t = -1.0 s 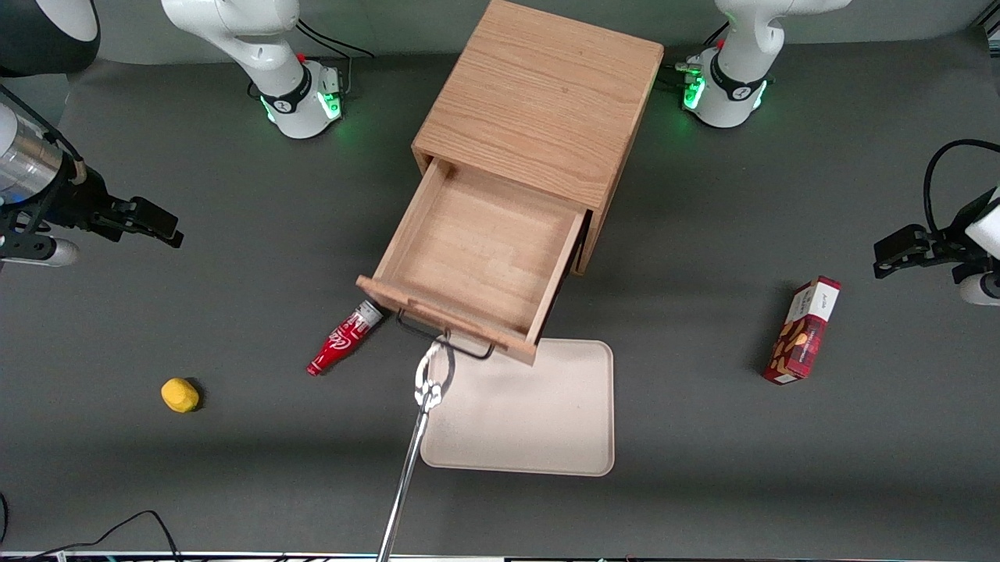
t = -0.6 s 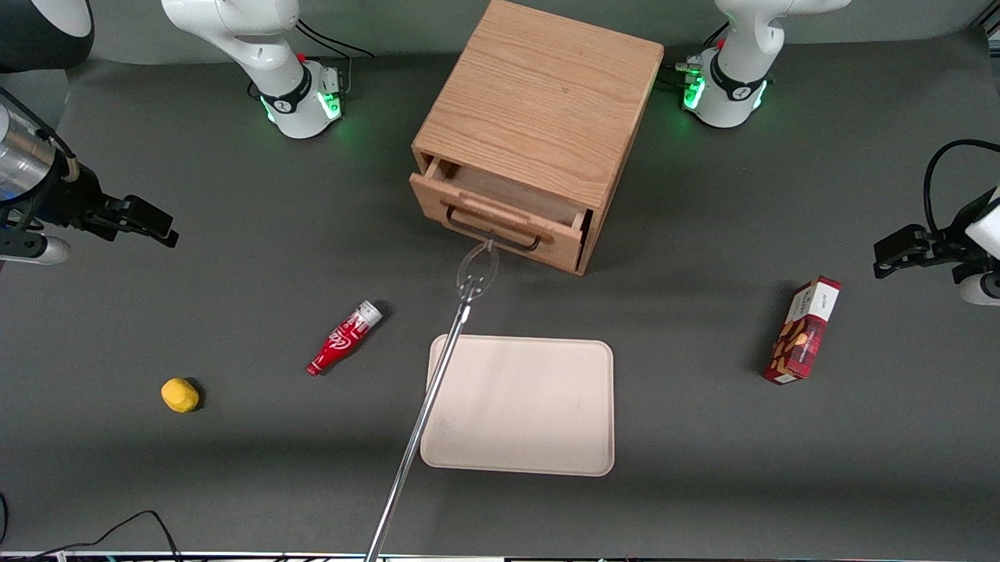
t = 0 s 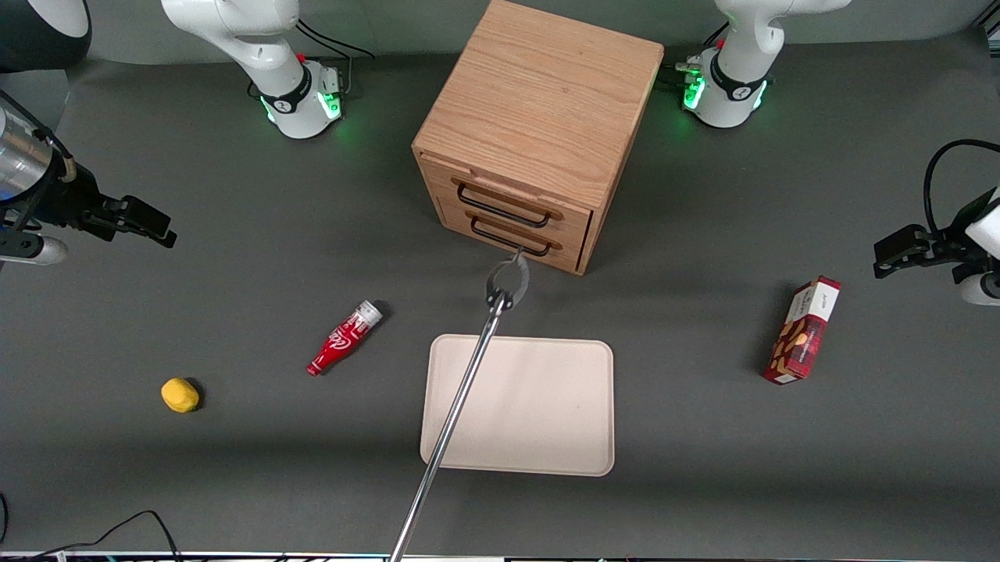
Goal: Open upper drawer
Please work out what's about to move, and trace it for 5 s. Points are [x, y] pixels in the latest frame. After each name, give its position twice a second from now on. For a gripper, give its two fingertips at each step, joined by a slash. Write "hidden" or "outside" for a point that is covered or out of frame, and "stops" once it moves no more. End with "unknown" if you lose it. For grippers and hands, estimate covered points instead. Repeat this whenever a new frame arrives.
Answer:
wooden upper drawer with black handle: [533, 144] [533, 144] [533, 144] [533, 144] [533, 144] [532, 145] [522, 167] [504, 206] [481, 256] [475, 265] [476, 265]
long metal grabber tool: [461, 397] [391, 421] hidden hidden hidden hidden hidden hidden hidden hidden hidden
gripper: [116, 237]/[172, 243] [178, 235]/[233, 232] [302, 220]/[359, 199] [426, 209]/[472, 175] [473, 230]/[505, 190] [475, 250]/[502, 208] [461, 280]/[484, 237] [430, 325]/[456, 280] [401, 378]/[427, 332] [388, 393]/[417, 346] [386, 400]/[419, 354]

